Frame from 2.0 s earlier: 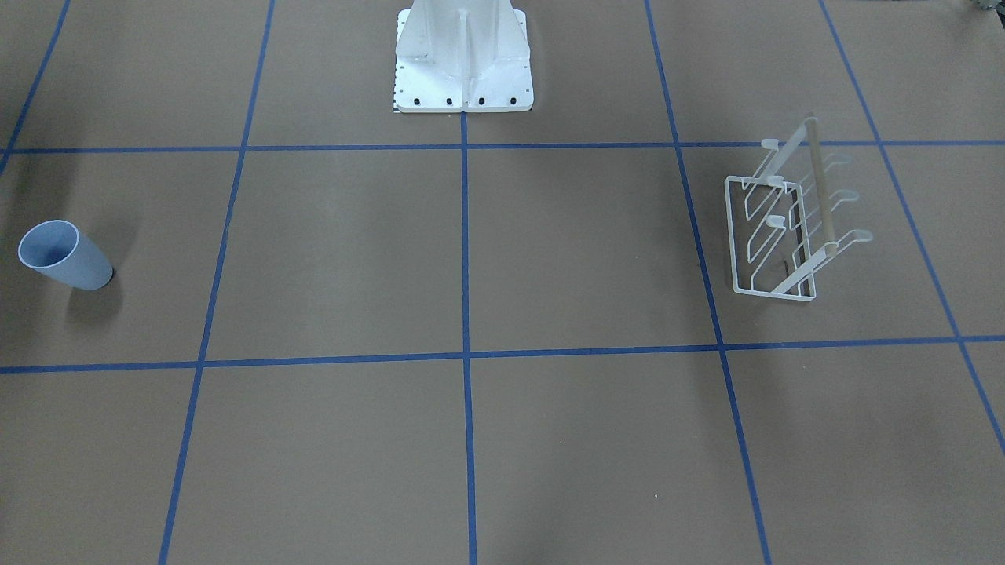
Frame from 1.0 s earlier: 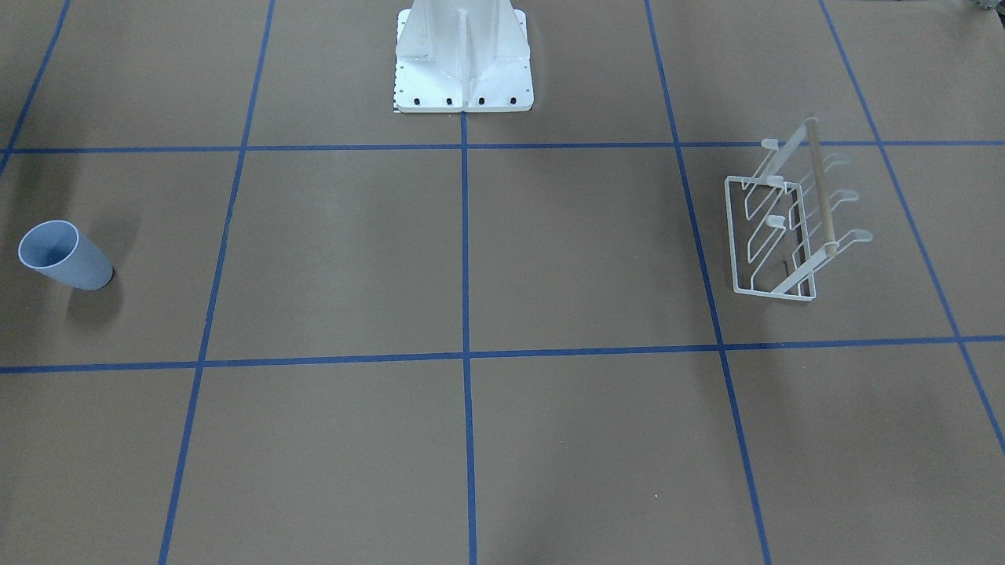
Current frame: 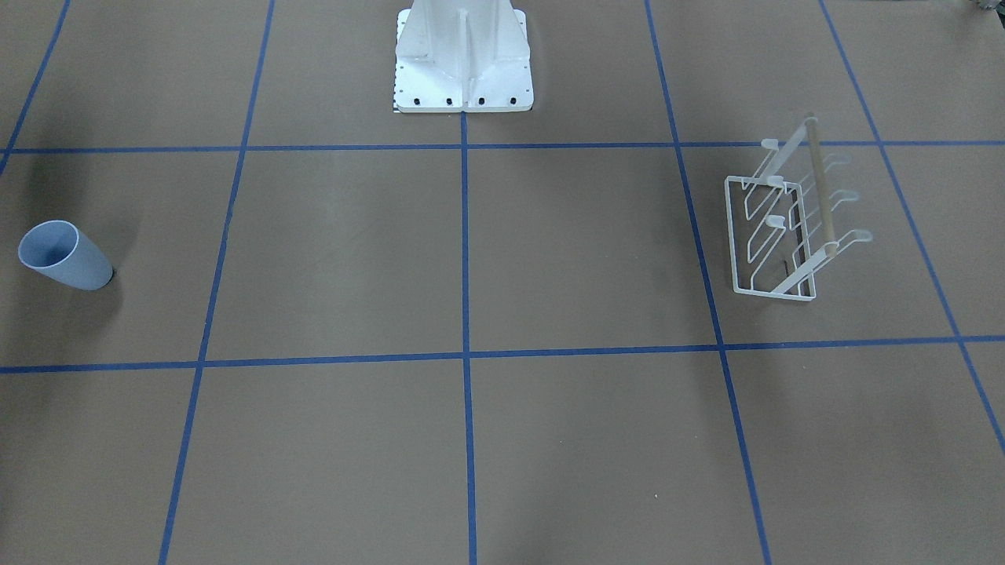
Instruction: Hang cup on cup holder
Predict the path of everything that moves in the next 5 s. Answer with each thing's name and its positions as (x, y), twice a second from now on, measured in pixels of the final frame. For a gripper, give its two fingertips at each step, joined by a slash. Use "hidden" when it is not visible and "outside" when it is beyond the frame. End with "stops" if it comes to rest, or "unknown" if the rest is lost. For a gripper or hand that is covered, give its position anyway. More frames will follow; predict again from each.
light blue cup: (66, 256) (66, 256) (66, 256) (70, 256) (77, 256) (84, 256) (125, 237) (173, 214) (219, 181) (262, 134) (340, 68)
robot's left gripper: outside outside outside outside outside outside outside outside (988, 308)/(941, 286) (804, 254)/(784, 222) (641, 164)/(628, 118)
robot's right gripper: outside outside (19, 248)/outside (51, 246)/outside (55, 260)/(29, 278) (55, 268)/(53, 270) (90, 271)/(88, 273) (131, 243)/(128, 244) (188, 185)/(186, 187) (253, 119)/(252, 121) (319, 69)/(319, 72)

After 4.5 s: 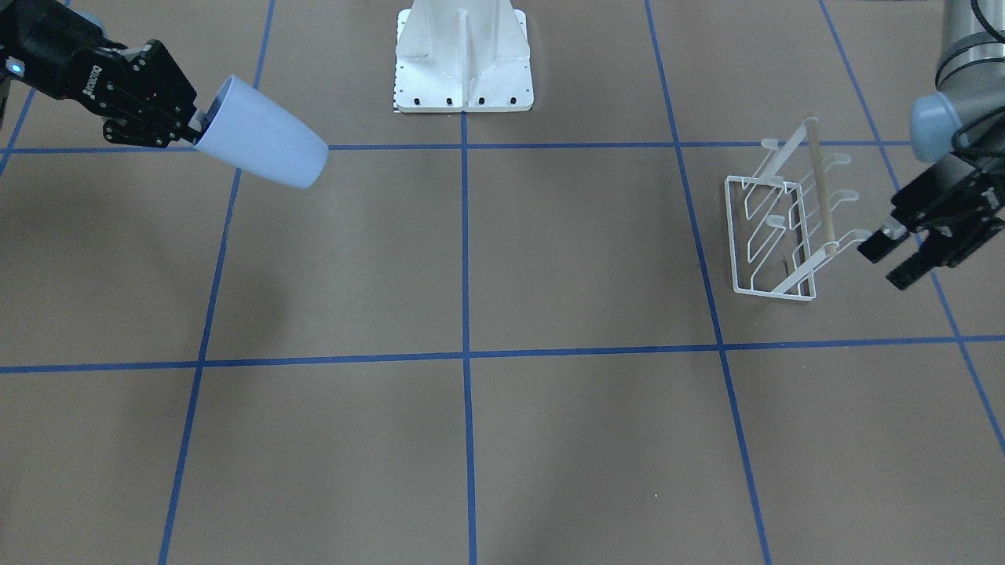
light blue cup: (261, 135) (338, 69) (408, 9) hidden hidden hidden hidden hidden hidden hidden (529, 89)
robot's left gripper: (808, 256)/(787, 224) (644, 166)/(631, 120) (571, 104)/(566, 47) (525, 62)/(521, 3) (505, 29)/outside (490, 4)/outside (487, 0)/outside outside outside (495, 11)/outside (548, 82)/(542, 33)
robot's right gripper: (252, 120)/(250, 122) (318, 70)/(318, 73) (380, 18)/(379, 21) outside outside outside outside outside/(415, 0) outside/(399, 33) outside/(360, 73) (262, 118)/(253, 176)

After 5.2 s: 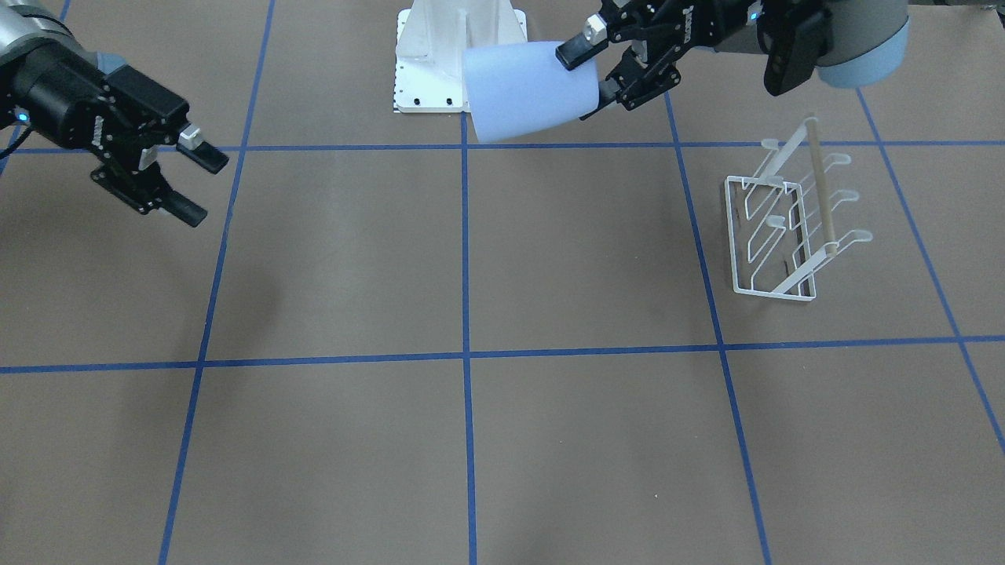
light blue cup: (529, 89) (638, 156) (742, 215) (796, 202) (816, 205) (832, 207) (815, 206) (801, 206) (792, 209) (787, 215) (781, 221)
robot's left gripper: (569, 113)/(556, 68) (668, 189)/(635, 158) (799, 214)/(747, 194) (877, 192)/(815, 180) (907, 201)/(846, 193) (875, 206)/(818, 198) (856, 206)/(801, 198) (840, 205)/(787, 197) (832, 212)/(780, 203) (822, 220)/(772, 212) (814, 224)/(766, 216)
robot's right gripper: (218, 171)/(201, 219) (96, 279)/(44, 303) outside outside outside outside outside outside outside stops

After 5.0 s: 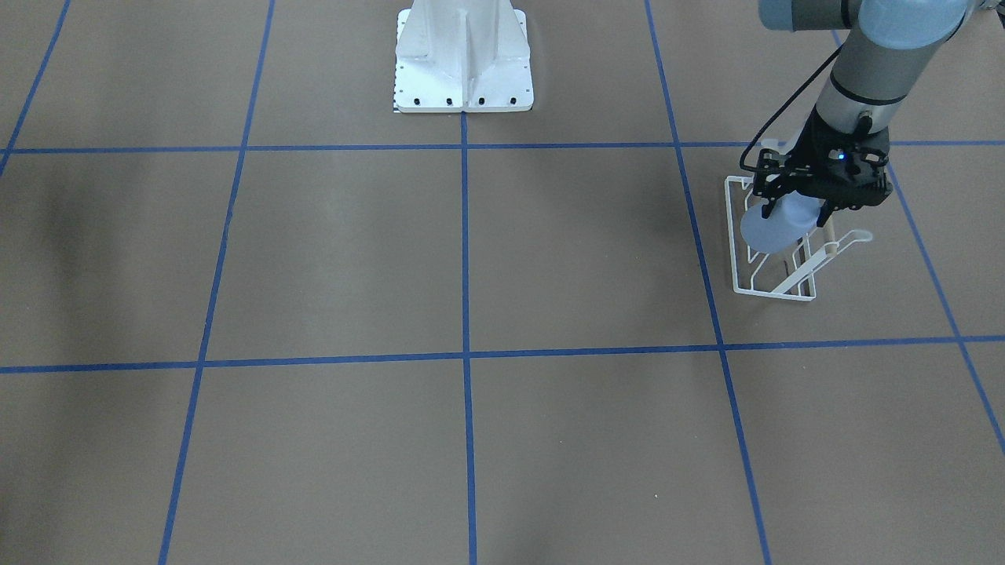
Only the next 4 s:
light blue cup: (780, 221) (759, 234) stops
robot's left gripper: (815, 224)/(766, 216) (828, 220)/(760, 208) (888, 207)/(814, 199) outside/(966, 207) outside outside outside stops

